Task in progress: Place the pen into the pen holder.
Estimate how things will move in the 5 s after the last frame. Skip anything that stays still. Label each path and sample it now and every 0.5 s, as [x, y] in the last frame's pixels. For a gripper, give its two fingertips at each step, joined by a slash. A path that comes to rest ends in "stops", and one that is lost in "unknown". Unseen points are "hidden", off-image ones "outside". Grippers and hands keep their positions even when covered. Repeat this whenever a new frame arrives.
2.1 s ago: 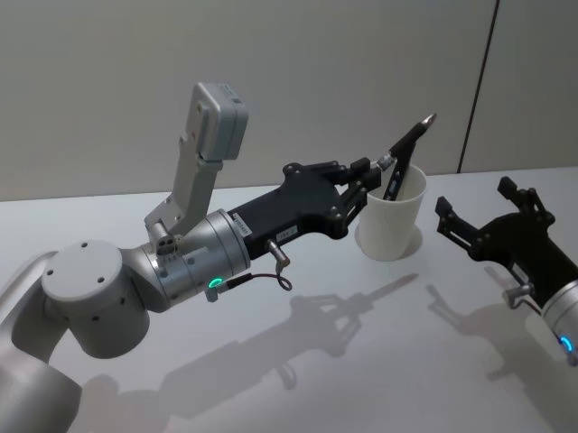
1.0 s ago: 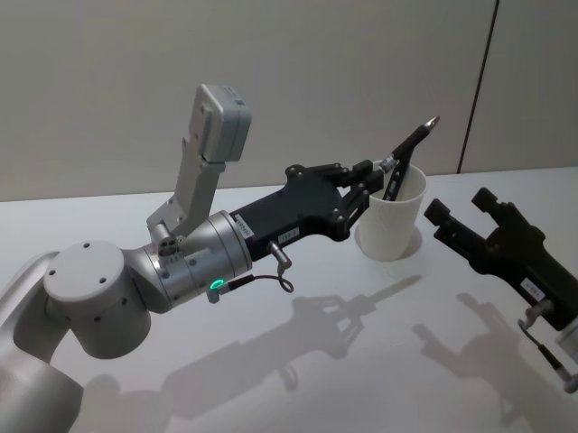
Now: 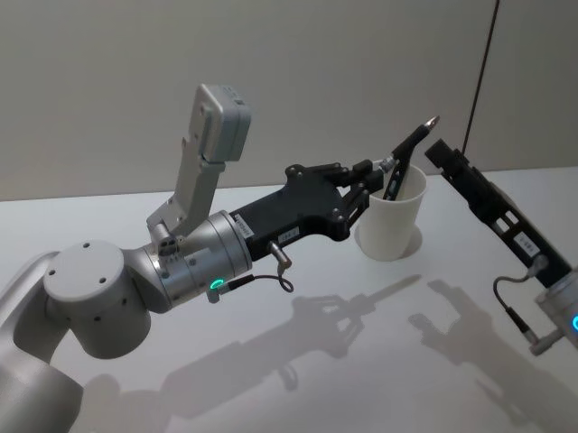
black pen with silver tip: [387, 164] [387, 164] [387, 164] [387, 164] [387, 164] [387, 163] [388, 163] [392, 159] [396, 156] [420, 140] [439, 124]
robot's left gripper: [372, 172]/[379, 178] [372, 172]/[379, 178] [372, 172]/[379, 178] [372, 172]/[379, 178] [372, 172]/[379, 178] [372, 172]/[379, 178] [371, 170]/[381, 179] [363, 159]/[395, 188] [355, 153]/[402, 196] stops
robot's right gripper: [435, 146]/[453, 153] [421, 132]/[435, 142] [404, 128]/[418, 140] [396, 125]/[408, 137] [396, 128]/[402, 133] [400, 132]/[402, 134] [400, 132]/[402, 134] [400, 132]/[402, 134] [411, 125]/[413, 127] [443, 105]/[447, 106] [446, 91]/[452, 89]

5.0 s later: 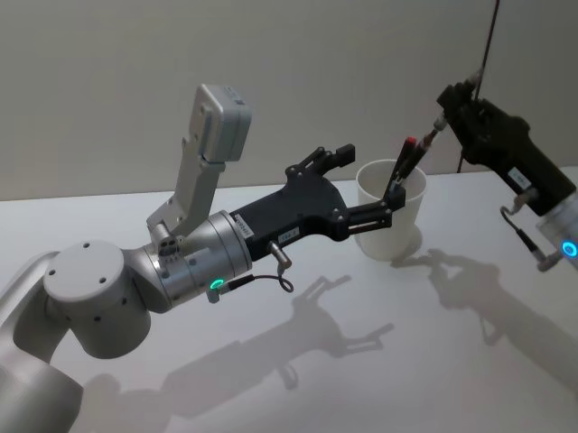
black pen with silver tip: [439, 124] [424, 120] [405, 138] [392, 158] hidden hidden hidden [404, 201] stops
robot's left gripper: [355, 153]/[402, 196] [355, 153]/[402, 196] [355, 153]/[402, 196] [355, 153]/[402, 196] [355, 153]/[402, 196] [355, 153]/[402, 196] [355, 153]/[402, 196] [351, 153]/[398, 195] [315, 153]/[366, 191] [275, 153]/[330, 186] [242, 152]/[300, 182]
robot's right gripper: [446, 91]/[452, 89] [425, 86]/[432, 83] [398, 104]/[405, 99] [382, 127]/[389, 122] [367, 140]/[391, 124] [359, 144]/[404, 114] [385, 123]/[436, 94] [405, 121]/[457, 93] [417, 151]/[472, 126] [435, 185]/[494, 164] [445, 200]/[506, 181]

